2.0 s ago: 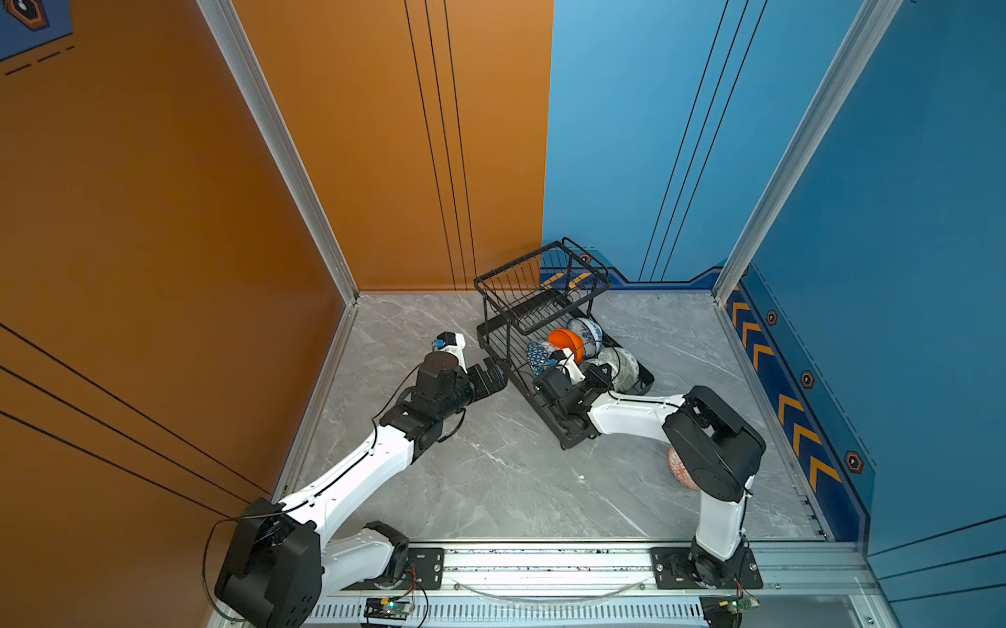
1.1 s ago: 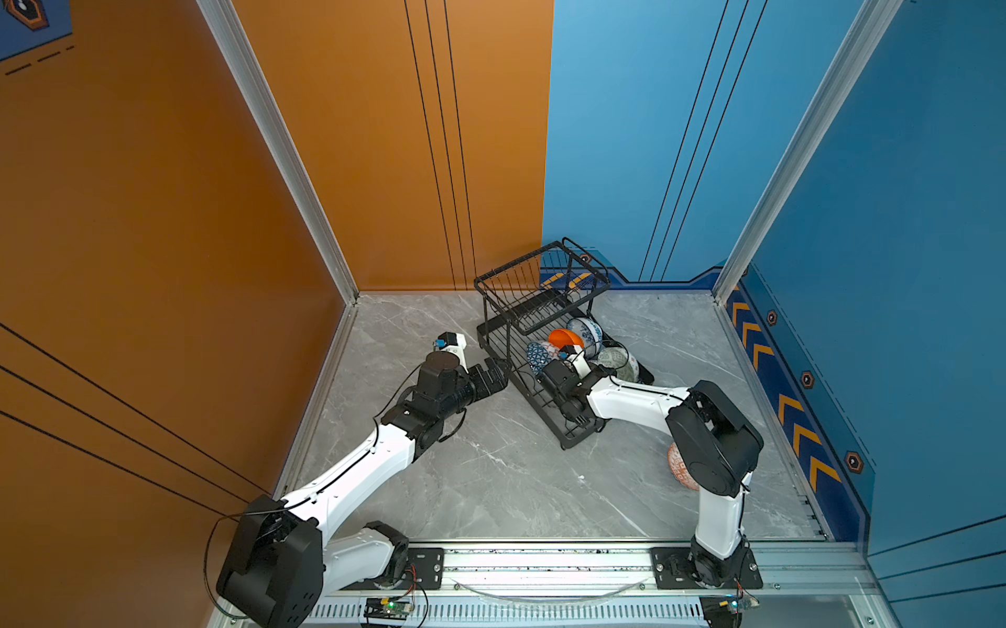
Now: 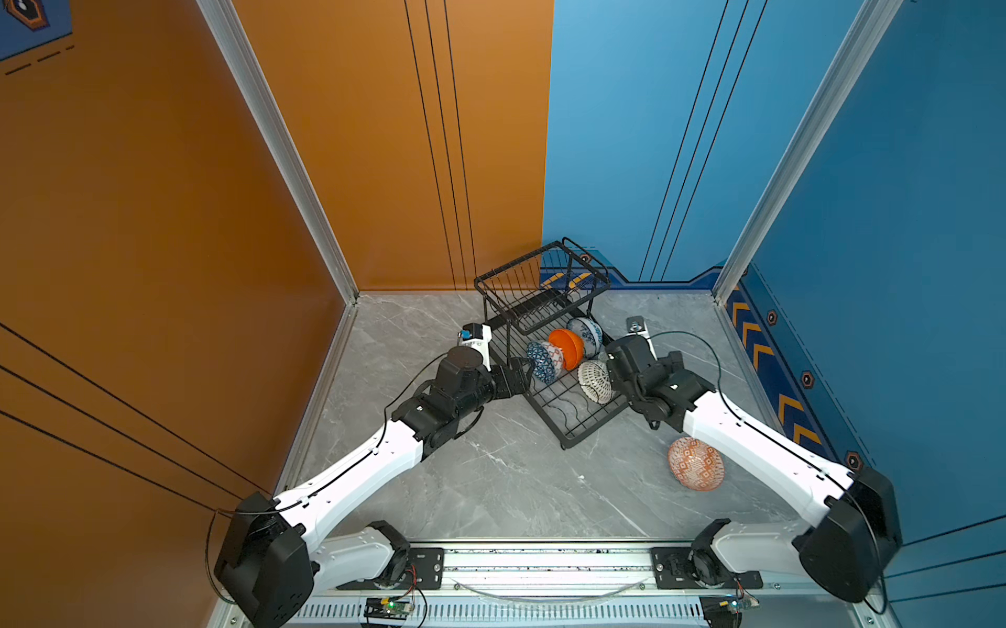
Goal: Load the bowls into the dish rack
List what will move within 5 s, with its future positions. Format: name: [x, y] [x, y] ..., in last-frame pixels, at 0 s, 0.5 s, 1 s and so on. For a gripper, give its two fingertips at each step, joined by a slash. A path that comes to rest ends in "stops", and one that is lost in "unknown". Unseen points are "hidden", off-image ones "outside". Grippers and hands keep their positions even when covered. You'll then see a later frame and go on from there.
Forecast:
red and white patterned bowl: [695, 463] [695, 463] [691, 463] [682, 461] [673, 460] [673, 462] [673, 463] [675, 463] [677, 462] [679, 462] hidden
robot's left gripper: [501, 369]/[535, 363] [546, 374]/[583, 378] [549, 375]/[585, 380] [541, 376]/[578, 380] [537, 375]/[574, 378] [535, 373]/[571, 376] [535, 373]/[571, 376] [534, 375]/[571, 378] [533, 375]/[570, 378] [532, 374]/[568, 376] [516, 375]/[552, 375]
robot's right gripper: [624, 364]/[669, 358] [658, 420]/[697, 432] [658, 448]/[683, 458] [650, 453]/[661, 456] [638, 445]/[639, 445] [645, 434]/[654, 436] [668, 438]/[690, 446] [671, 445]/[694, 455] [665, 440]/[693, 453] [655, 449]/[672, 454] [642, 440]/[645, 440]

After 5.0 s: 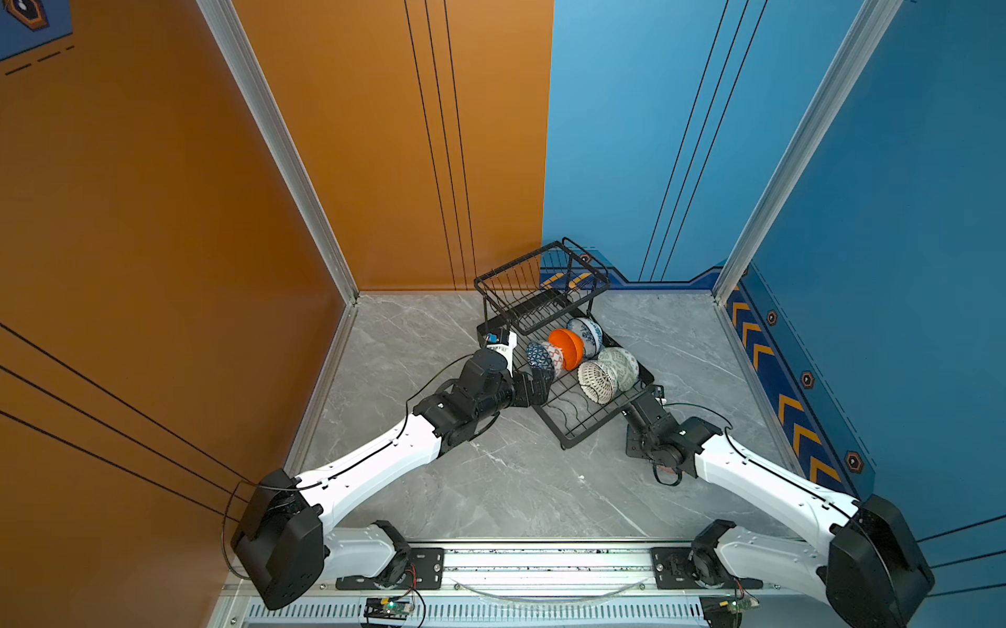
red and white patterned bowl: hidden [630, 417] [531, 403] hidden hidden hidden [498, 418] [498, 418] [498, 418] [497, 418] [479, 390]
robot's left gripper: [516, 375]/[552, 375] [471, 372]/[502, 361] [407, 384]/[419, 356] [396, 390]/[403, 361] [407, 397]/[415, 367] [434, 406]/[446, 379] [455, 438]/[480, 423] [469, 426]/[486, 420] [473, 424]/[480, 422] [475, 423]/[477, 422] [462, 395]/[464, 394]
robot's right gripper: [642, 440]/[645, 440] [612, 414]/[615, 413] [510, 416]/[512, 415] [481, 431]/[483, 429] [470, 435]/[486, 423] [479, 404]/[518, 383] [523, 392]/[564, 379] [529, 392]/[569, 381] [534, 392]/[573, 384] [531, 393]/[570, 386] [510, 397]/[544, 390]

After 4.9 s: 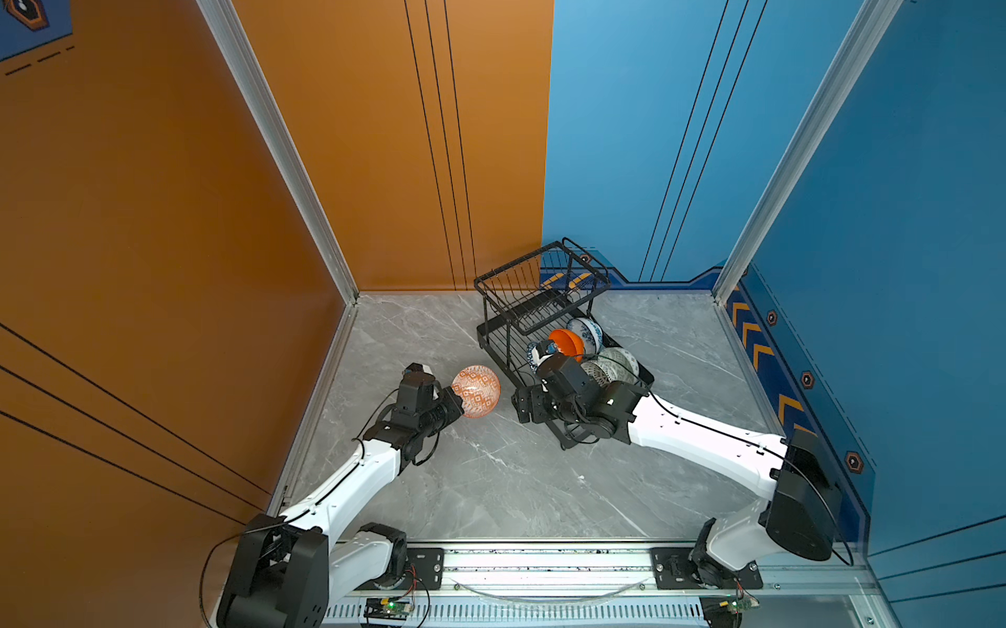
red and white patterned bowl: [476, 391] [492, 386] [505, 391] [513, 391] [522, 389] [528, 385] hidden hidden hidden hidden [577, 396]
robot's left gripper: [460, 401]/[462, 399] [477, 394]/[479, 393] [488, 397]/[491, 396] [496, 396]/[499, 395] [503, 394]/[505, 393] [489, 390]/[521, 377] [474, 389]/[503, 373] [474, 388]/[501, 371] stops
robot's right gripper: [513, 399]/[548, 392] [508, 392]/[538, 387] [524, 383]/[534, 382] [530, 380]/[538, 379] [544, 383]/[546, 383] [566, 375]/[568, 374] [604, 374]/[607, 373] [604, 379]/[606, 378] [598, 378]/[600, 377] stops

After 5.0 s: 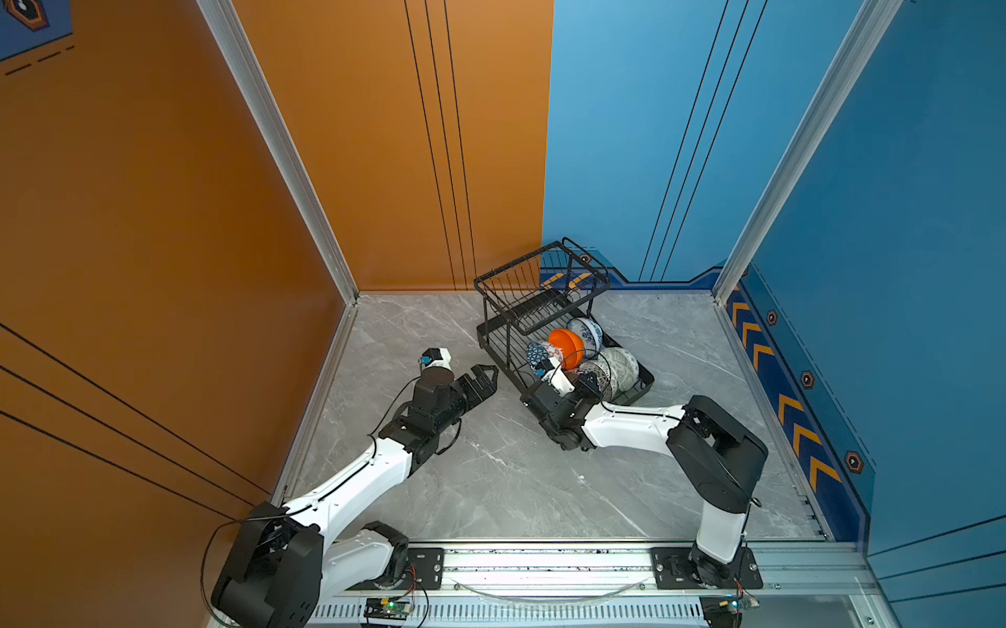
robot's left gripper: [470, 387]/[496, 369] [470, 387]/[496, 369] [471, 387]/[496, 369] [471, 387]/[496, 369] [471, 386]/[497, 368] [462, 380]/[490, 362] [417, 350]/[456, 336] [381, 368]/[420, 362] [362, 384]/[401, 373] [388, 379]/[426, 374] [390, 381]/[428, 377]
robot's right gripper: [592, 376]/[594, 374] [590, 382]/[591, 381] [593, 383]/[595, 382] [593, 387]/[602, 381] [587, 384]/[609, 370] [594, 365]/[635, 350] [714, 349]/[760, 371] [695, 382]/[736, 399] [681, 374]/[723, 389] [666, 373]/[708, 383] [666, 374]/[706, 384]

